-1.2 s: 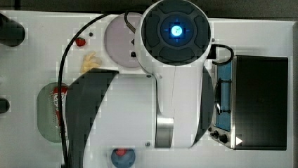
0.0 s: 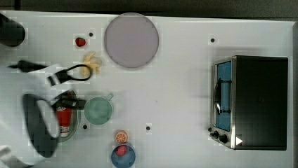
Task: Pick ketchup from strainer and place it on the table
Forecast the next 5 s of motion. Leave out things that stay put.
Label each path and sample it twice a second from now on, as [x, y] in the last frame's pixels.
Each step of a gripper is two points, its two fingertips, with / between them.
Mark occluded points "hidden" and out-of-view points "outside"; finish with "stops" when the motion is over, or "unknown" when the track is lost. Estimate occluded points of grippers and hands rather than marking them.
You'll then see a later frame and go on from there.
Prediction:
red ketchup bottle: [63, 110] [63, 110] [63, 109] [62, 109] [61, 109] [60, 109] [59, 104] hidden hidden hidden [155, 101]
gripper: [80, 102]/[52, 95] [44, 109]/[17, 109] [56, 108]/[32, 108] [70, 116]/[49, 114] [69, 108]/[54, 106] [65, 108]/[50, 108] [65, 109]/[48, 106] [75, 85]/[56, 81] [150, 78]/[137, 69] [177, 98]/[165, 88] [163, 100]/[149, 91]

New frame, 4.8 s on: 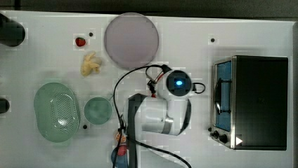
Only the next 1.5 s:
red ketchup bottle: [160, 99] [155, 102] stops
gripper: [167, 99]/[155, 91] [162, 105]/[146, 95] [168, 90]/[149, 78] [178, 85]/[154, 63]

